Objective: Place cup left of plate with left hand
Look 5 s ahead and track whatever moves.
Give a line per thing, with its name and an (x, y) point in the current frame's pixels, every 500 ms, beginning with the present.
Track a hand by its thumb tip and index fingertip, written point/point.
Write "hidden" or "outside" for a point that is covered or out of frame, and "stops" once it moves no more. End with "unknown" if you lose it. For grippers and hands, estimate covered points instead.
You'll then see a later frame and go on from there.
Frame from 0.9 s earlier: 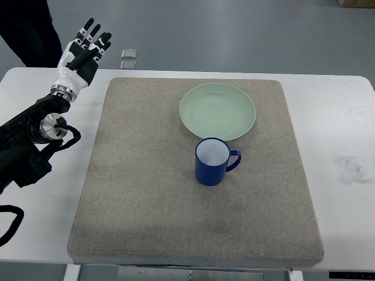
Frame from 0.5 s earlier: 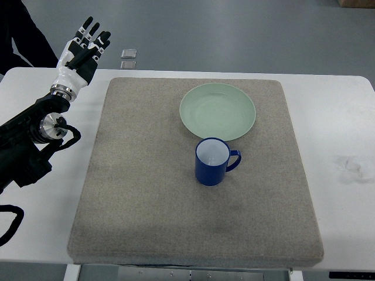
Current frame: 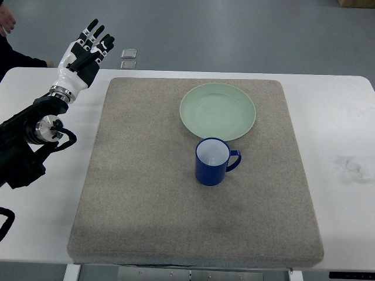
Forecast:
black and white robot hand: (112, 37)/(97, 20) (140, 66)/(133, 38) (167, 117)/(178, 74) (175, 151)/(198, 104) (180, 157)/(202, 112) (187, 167)/(210, 122) (194, 173)/(217, 128) (202, 175)/(223, 130) (210, 176)/(229, 132) (219, 176)/(236, 134) (219, 174)/(238, 138)

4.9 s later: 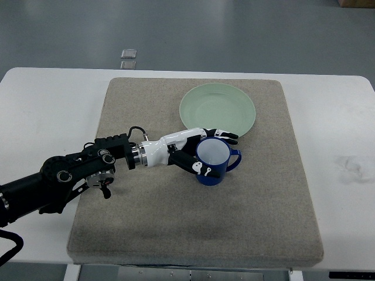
blue mug: (215, 161) (214, 159) (197, 131) (155, 107) (130, 103) (118, 106) (121, 109) (123, 113) stops
black and white robot hand: (219, 175)/(238, 137) (220, 168)/(237, 142) (204, 138)/(218, 110) (163, 112)/(172, 83) (139, 106)/(144, 79) (127, 108)/(131, 82) (130, 110)/(133, 84) (133, 114)/(133, 80) (134, 114)/(132, 75) (118, 93)/(112, 53) (94, 55)/(80, 21)

